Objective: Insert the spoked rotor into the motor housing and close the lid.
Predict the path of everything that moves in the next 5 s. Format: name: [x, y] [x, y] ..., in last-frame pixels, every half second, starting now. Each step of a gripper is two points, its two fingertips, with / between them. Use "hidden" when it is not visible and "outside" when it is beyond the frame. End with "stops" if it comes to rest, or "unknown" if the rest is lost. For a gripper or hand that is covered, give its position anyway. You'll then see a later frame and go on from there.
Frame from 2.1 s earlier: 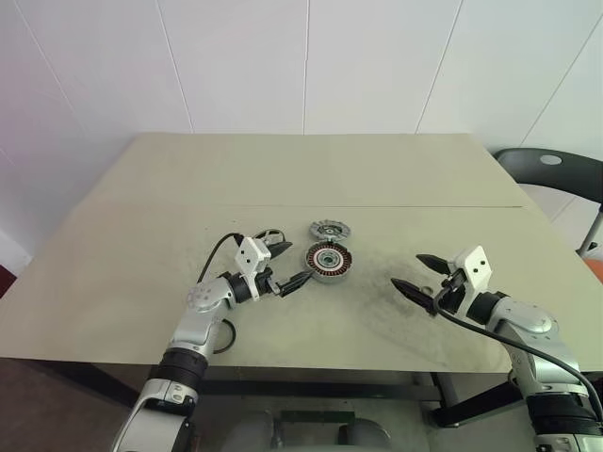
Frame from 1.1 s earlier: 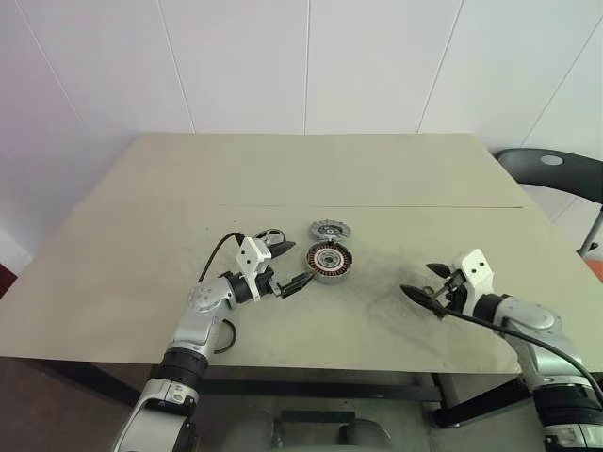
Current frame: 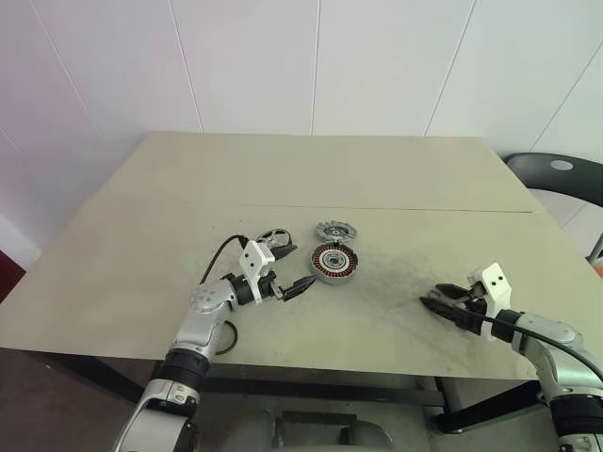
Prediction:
right gripper: [435, 285]/[419, 299] [412, 276]/[405, 282] [365, 258]/[359, 263] [321, 247]/[317, 251] [330, 249]/[326, 254] [331, 253]/[327, 258] [331, 253]/[327, 258] [326, 255]/[321, 260] [328, 253]/[324, 258] stops

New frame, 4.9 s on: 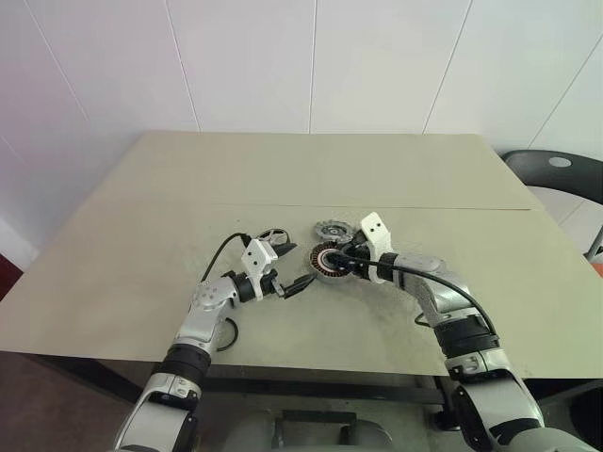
spoked rotor: [269, 243] [269, 243] [269, 243] [269, 243] [267, 244] [266, 244] [270, 243] [274, 245] [306, 237] [330, 239] [337, 247]
left gripper: [297, 245]/[317, 275] [298, 246]/[317, 277] [298, 247]/[316, 278] [297, 247]/[315, 278] [284, 251]/[303, 265] [285, 253]/[293, 252] [273, 235]/[279, 238] [269, 241]/[274, 245] [302, 232]/[305, 239] [326, 232]/[328, 240] [332, 241]/[334, 247]
right gripper: [330, 252]/[325, 256] [331, 251]/[327, 255] [327, 249]/[330, 263] [343, 251]/[342, 260] [351, 234]/[350, 240] [362, 233]/[361, 236] [364, 232]/[363, 235] [366, 234]/[365, 238] [376, 253]/[375, 257] [384, 260]/[383, 264] [385, 259]/[384, 263]

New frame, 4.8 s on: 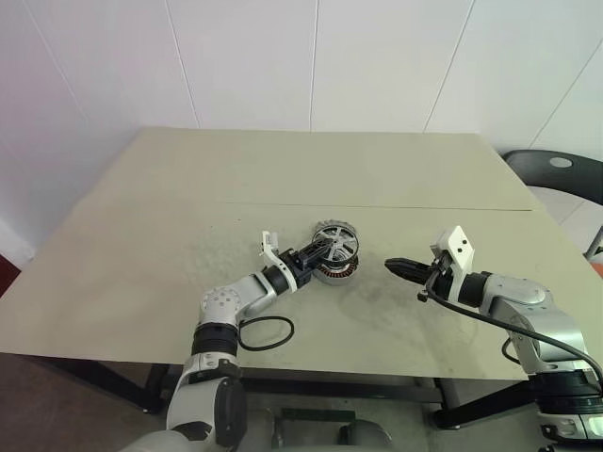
spoked rotor: [335, 245] [338, 250] [334, 257] [335, 262] [336, 265] [336, 265] [336, 265] [336, 265] [336, 265] [336, 264] [337, 258]
gray motor lid: [335, 230] [335, 230] [343, 227] [352, 235] [357, 240] [357, 240] [356, 240] [355, 240] [355, 240] [357, 240] [364, 241]
left gripper: [331, 239]/[333, 246] [334, 243]/[336, 250] [332, 231]/[335, 238] [335, 228]/[338, 235] [333, 235]/[335, 239] [334, 246]/[336, 249] [334, 252]/[336, 255] [320, 249]/[321, 252] [305, 257]/[305, 260] stops
right gripper: [385, 260]/[384, 264] [385, 258]/[384, 262] [385, 257]/[384, 261] [385, 257]/[384, 261] [381, 258]/[380, 262] [375, 260]/[374, 263] [369, 259]/[368, 263] [362, 256]/[362, 264] [357, 257]/[360, 281] [359, 256]/[363, 291] [358, 251]/[361, 283]

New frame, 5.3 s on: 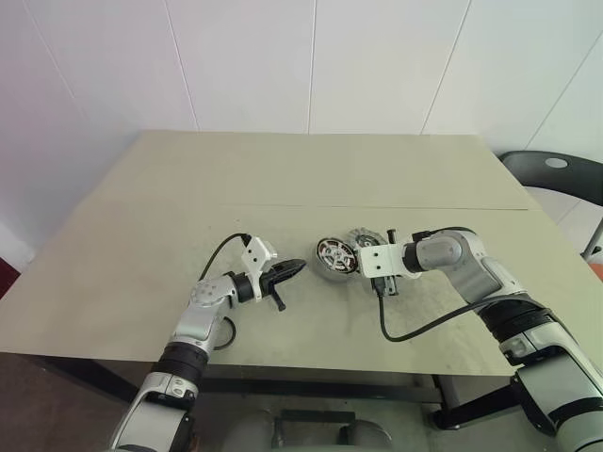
spoked rotor: [337, 255] [339, 249] [335, 249] [335, 249] [335, 249] [335, 249] [335, 249] [335, 249] [340, 251] [351, 275] [334, 272]
round motor housing: [335, 260] [338, 252] [335, 253] [335, 253] [335, 253] [335, 253] [335, 253] [335, 253] [339, 253] [350, 278] [333, 276]
gray motor lid: [368, 242] [378, 253] [377, 249] [377, 249] [377, 249] [377, 249] [377, 249] [376, 250] [379, 256] [389, 270] [379, 278]
right gripper: [358, 248]/[359, 278] [359, 248]/[360, 278] [361, 250]/[359, 283] [354, 242]/[353, 272] [351, 241]/[352, 269] [351, 242]/[350, 269] [348, 243]/[347, 270] [351, 245]/[351, 271] [353, 247]/[354, 273] [363, 266]/[368, 296] [348, 269]/[353, 294]

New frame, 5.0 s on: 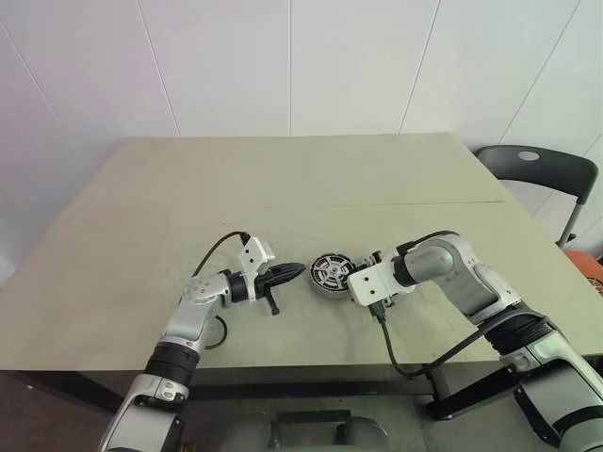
spoked rotor: [334, 272] [340, 273] [340, 273] [340, 273] [341, 273] [342, 270] [345, 268] [349, 269] [350, 269] hidden hidden
round motor housing: [333, 276] [340, 277] [340, 277] [340, 277] [341, 277] [342, 273] [344, 270] stops
gray motor lid: [379, 278] [388, 281] [389, 279] [389, 277] [390, 265] [385, 245] [375, 237] [365, 246] [357, 251] [351, 259] [346, 266]
left gripper: [304, 265]/[305, 268] [306, 266]/[307, 270] [307, 271]/[308, 275] [308, 274]/[309, 278] [308, 276]/[309, 279] [308, 278]/[309, 282] [308, 280]/[309, 284] [309, 281]/[310, 285] [308, 278]/[309, 282] [308, 271]/[308, 274] [307, 263]/[308, 266]
right gripper: [348, 269]/[353, 294] [358, 229]/[348, 252] [369, 274]/[368, 284] [382, 288]/[384, 306] [390, 265]/[391, 276] [382, 248]/[382, 255] [368, 236]/[369, 246] [364, 240]/[357, 253] [367, 244]/[349, 260] [357, 248]/[338, 269] [348, 251]/[327, 277]

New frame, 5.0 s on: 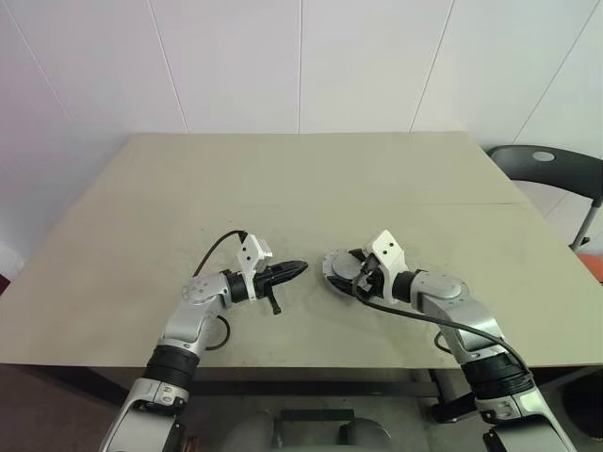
left gripper: [307, 263]/[308, 266] [308, 263]/[309, 266] [307, 263]/[308, 267] [306, 266]/[307, 269] [306, 268]/[307, 272] [307, 269]/[308, 273] [313, 267]/[314, 270] [342, 255]/[343, 259] [345, 258]/[346, 261] [347, 260]/[348, 264] [349, 262]/[350, 266]
right gripper: [348, 251]/[327, 277] [347, 249]/[327, 269] [350, 248]/[332, 266] [352, 249]/[334, 268] [351, 247]/[333, 266] [351, 247]/[334, 268] [351, 249]/[334, 269] [351, 250]/[334, 270] [354, 251]/[334, 273] stops

